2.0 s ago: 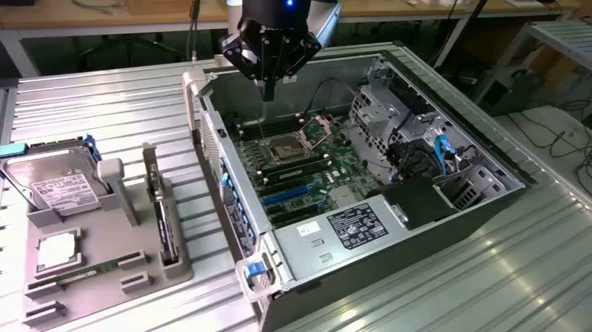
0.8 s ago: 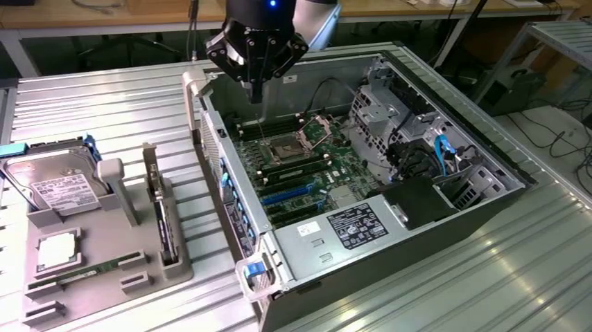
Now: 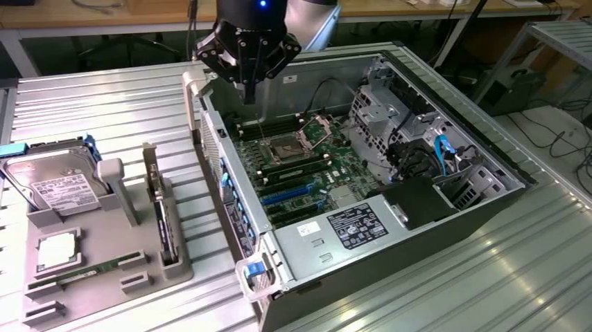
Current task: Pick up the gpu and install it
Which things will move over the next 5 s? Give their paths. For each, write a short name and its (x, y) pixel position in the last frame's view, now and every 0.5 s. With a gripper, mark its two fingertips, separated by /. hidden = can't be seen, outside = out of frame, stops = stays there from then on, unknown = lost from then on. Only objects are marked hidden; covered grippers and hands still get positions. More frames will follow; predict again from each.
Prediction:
gripper: (250, 101)/(249, 101) (247, 101)/(246, 101) (244, 102)/(243, 102) (241, 102)/(240, 102) (238, 103)/(237, 103) (235, 103)/(235, 103) (232, 103)/(232, 104) (229, 104)/(229, 104) (226, 105)/(225, 105) (223, 105)/(222, 105) (220, 106)/(220, 106)

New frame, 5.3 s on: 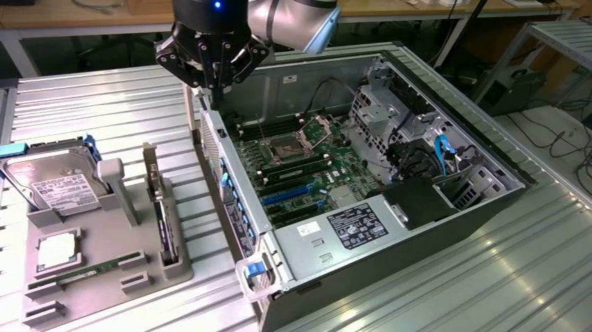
gripper: (219, 106)/(218, 106) (214, 107)/(214, 107) (210, 107)/(209, 107) (207, 108)/(206, 108) (204, 109)/(203, 109) (199, 109)/(199, 109) (195, 110)/(195, 110) (191, 111)/(191, 111) (187, 112)/(187, 112) (182, 112)/(182, 113) (178, 113)/(177, 113)

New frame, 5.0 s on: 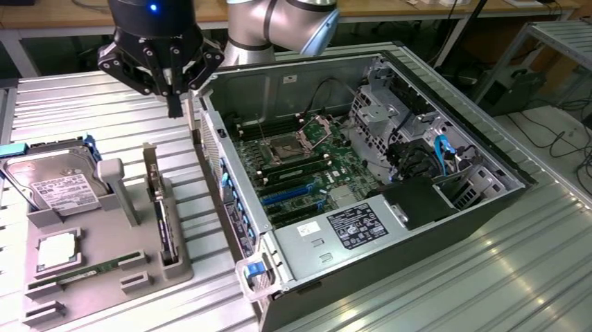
gripper: (178, 113)/(177, 113) (173, 114)/(172, 114) (170, 115)/(169, 115) (165, 116)/(164, 116) (160, 116)/(159, 117) (156, 117)/(155, 117) (151, 119)/(150, 119) (147, 123)/(146, 123) (144, 126)/(143, 126) (140, 130)/(139, 130) (135, 134)/(134, 134)

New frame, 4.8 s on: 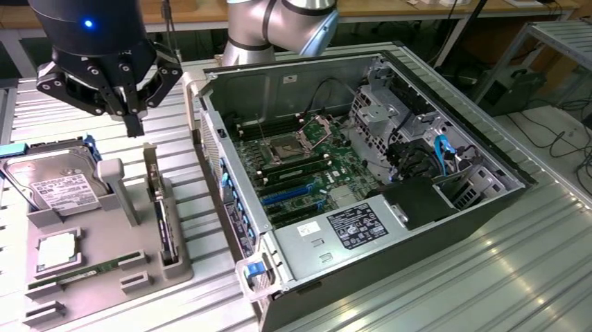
gripper: (137, 133)/(136, 133) (132, 136)/(131, 136) (128, 138)/(127, 138) (127, 140)/(126, 141) (127, 141)/(126, 141) (127, 141)/(126, 141) (127, 141)/(126, 141) (133, 140)/(120, 143) (147, 136)/(104, 144) (151, 135)/(98, 145) (151, 137)/(98, 147)

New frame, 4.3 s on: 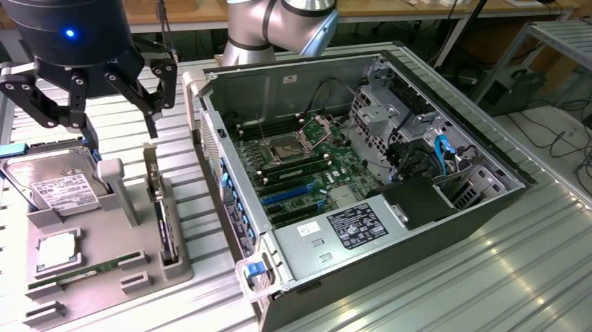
gripper: (151, 134)/(98, 145) (152, 135)/(99, 145) (151, 141)/(98, 151) (151, 143)/(98, 153) (152, 145)/(99, 155) (152, 147)/(100, 158) (153, 151)/(101, 162) (154, 154)/(103, 165) (155, 158)/(104, 168) stops

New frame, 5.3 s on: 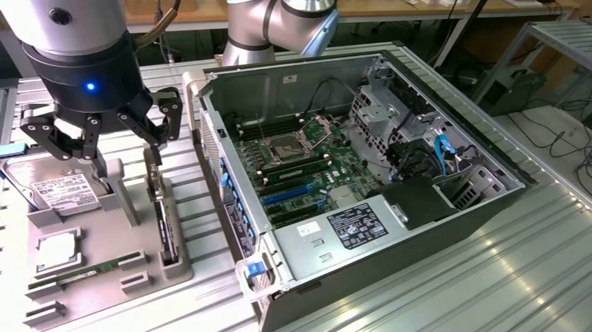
gripper: (156, 162)/(107, 172) (157, 165)/(108, 175) (158, 167)/(109, 178) (158, 168)/(110, 179) (159, 170)/(111, 180) (159, 171)/(111, 182) (159, 172)/(112, 183) (160, 174)/(113, 185) (162, 179)/(115, 190) (167, 180)/(120, 191) (171, 179)/(125, 190)

